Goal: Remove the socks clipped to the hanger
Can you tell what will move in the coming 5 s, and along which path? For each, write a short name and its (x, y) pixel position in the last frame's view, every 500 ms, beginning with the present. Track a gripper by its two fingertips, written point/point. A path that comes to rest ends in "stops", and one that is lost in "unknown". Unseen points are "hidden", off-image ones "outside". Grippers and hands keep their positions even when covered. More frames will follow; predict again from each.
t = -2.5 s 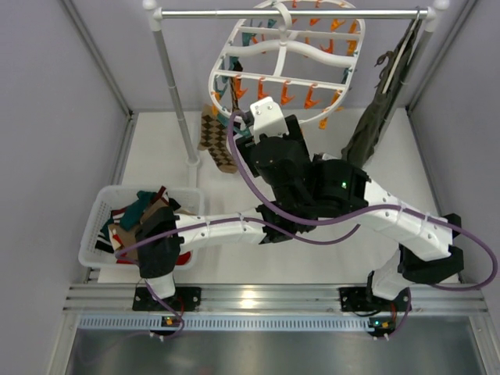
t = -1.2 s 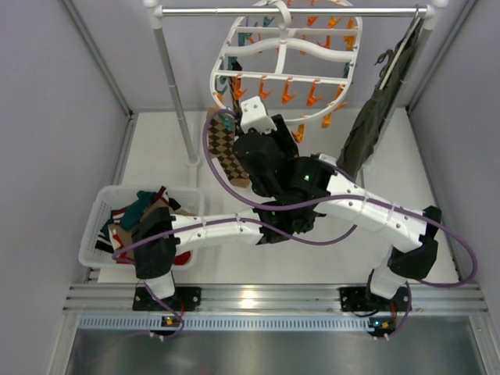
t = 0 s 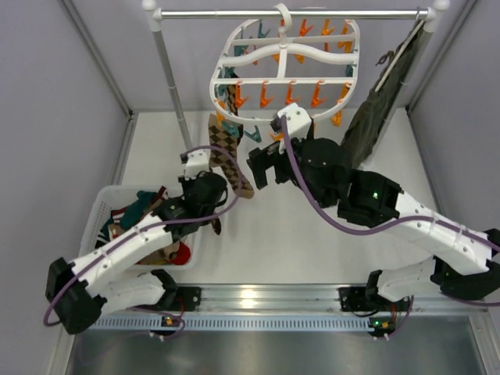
dark brown argyle sock: (211, 209) (178, 219) (172, 219) (168, 219) stops
tan argyle sock: (229, 155) (213, 145) (210, 140) (209, 137) (224, 134) (210, 128) (224, 127) (217, 121) (220, 111) (214, 106) (208, 123)
dark brown argyle sock: (234, 105) (233, 105) (235, 102) (239, 98) (253, 95) (246, 94) (262, 90) (256, 91) (267, 84) (271, 89) (263, 89)
left gripper: (198, 178)/(202, 178) (166, 168)/(171, 170) (156, 191)/(161, 193) (144, 208)/(150, 211) (126, 182)/(160, 190) (194, 142)/(221, 154) (210, 131)/(227, 144) (219, 122)/(233, 138) (212, 109)/(226, 123) (211, 116)/(217, 119) (207, 133)/(211, 135)
right gripper: (259, 187)/(255, 152) (281, 206)/(266, 178) (288, 215)/(271, 187) (294, 221)/(277, 193) (283, 195)/(311, 169) (310, 196)/(337, 173) (302, 201)/(328, 174) (293, 202)/(319, 174) (287, 204)/(314, 175) (289, 205)/(315, 177) (298, 205)/(323, 178)

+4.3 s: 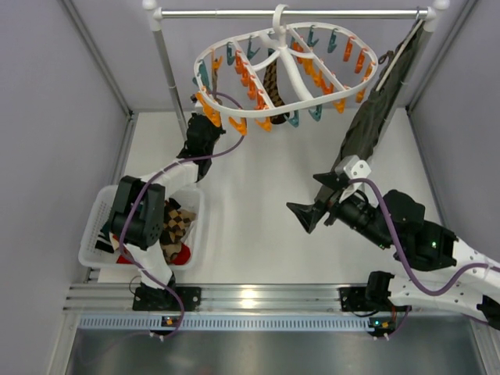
tan argyle sock: (215, 103) (212, 111) (203, 141) (221, 155) (246, 160) (272, 166) (299, 171) (327, 175) (334, 176) stops
dark brown argyle sock: (273, 90) (267, 87) (257, 94) (234, 98) (233, 111) (232, 123) (243, 137) (254, 152) (257, 150) (255, 152) (254, 156)
left gripper: (212, 112)/(219, 117) (209, 121)/(214, 123) (202, 152)/(207, 153) (225, 168)/(229, 170) (255, 179)/(259, 181) (286, 189)/(291, 191) (310, 195)/(315, 197) (333, 202)/(338, 203) stops
right gripper: (287, 204)/(313, 176) (292, 205)/(318, 178) (306, 205)/(331, 178) (322, 201)/(346, 174) (304, 185)/(333, 160) (287, 169)/(320, 145) (286, 152)/(329, 130) (286, 135)/(337, 115) (289, 127)/(332, 112) (299, 122)/(331, 112) (310, 118)/(332, 112)

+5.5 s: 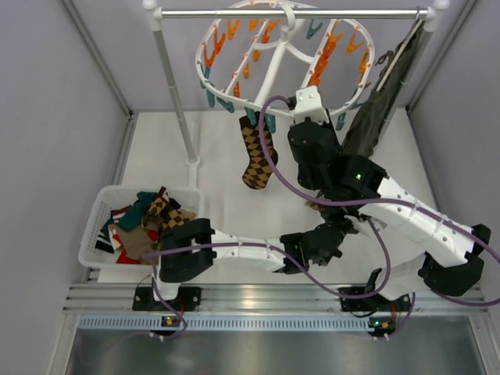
white oval clip hanger: (284, 61) (285, 62) (286, 67) stops
tan argyle sock: (325, 184) (298, 205) (250, 205) (195, 203) (166, 209) (158, 214) stops
dark brown argyle sock: (259, 152) (252, 149) (253, 151) (252, 148) (251, 150) (252, 148) (250, 149) (250, 149) (250, 147) (247, 147) (255, 153)
left gripper: (328, 200)/(333, 202) (298, 203)/(303, 204) (253, 201)/(257, 202) (188, 193)/(192, 194) (149, 193)/(153, 195) (138, 208)/(143, 210) (128, 206)/(149, 212) (147, 178)/(179, 188) (194, 151)/(219, 164) (233, 141)/(247, 159) (253, 147)/(260, 156)
right gripper: (314, 116)/(327, 112) (298, 122)/(334, 110) (293, 162)/(306, 133) (305, 193)/(294, 161) (308, 203)/(293, 175) (305, 209)/(289, 183) (300, 196)/(311, 175) (299, 186)/(330, 167) (298, 191)/(325, 170) (292, 204)/(312, 176) (295, 204)/(313, 174)

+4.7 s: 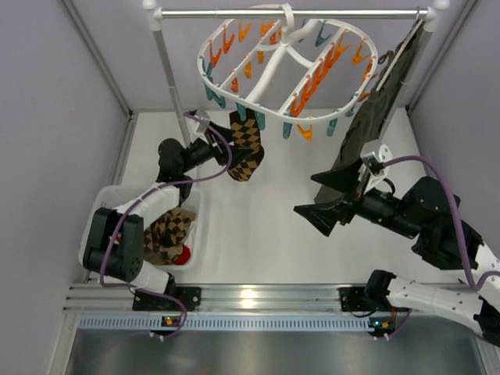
white oval clip hanger: (287, 71) (288, 70) (289, 68) (292, 63) (294, 60) (294, 61) (293, 61) (292, 61) (289, 66) (288, 68) (286, 70)
dark brown argyle sock: (246, 145) (261, 158) (276, 162) (293, 162) (299, 172) hidden hidden hidden (219, 187) (196, 208) (147, 221)
left gripper: (239, 133)/(254, 151) (262, 156)/(265, 159) (279, 166)/(284, 168) (296, 171)/(300, 173) (302, 176)/(307, 178) (302, 177)/(306, 178) (302, 177)/(306, 178) (302, 177)/(306, 178) (249, 178)/(254, 179) (184, 183)/(189, 184) (127, 194)/(131, 195)
right gripper: (294, 208)/(311, 177) (296, 201)/(314, 172) (292, 157)/(317, 137) (283, 146)/(303, 121) (271, 127)/(324, 105) (268, 118)/(300, 103) (270, 116)/(293, 105) (273, 116)/(287, 108) (266, 129)/(314, 110) (294, 199)/(292, 173) (287, 205)/(308, 179)

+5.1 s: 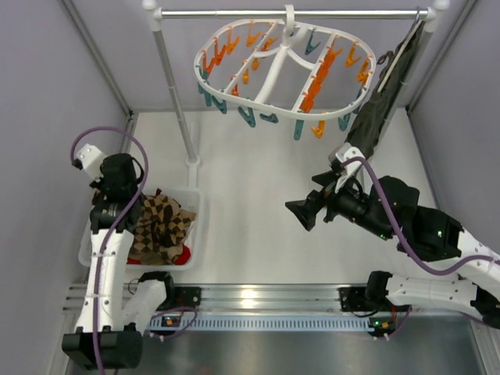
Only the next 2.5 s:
dark brown argyle sock: (139, 223) (145, 232) stops
left gripper: (119, 195)/(123, 197) (127, 214)/(132, 218) (94, 181)/(128, 191) (137, 149)/(163, 169) (138, 189)/(162, 219) (133, 209)/(156, 240)
right gripper: (285, 204)/(312, 178) (296, 209)/(321, 183) (297, 210)/(322, 184) (326, 222)/(317, 194) (357, 220)/(357, 193) (377, 225)/(377, 197)

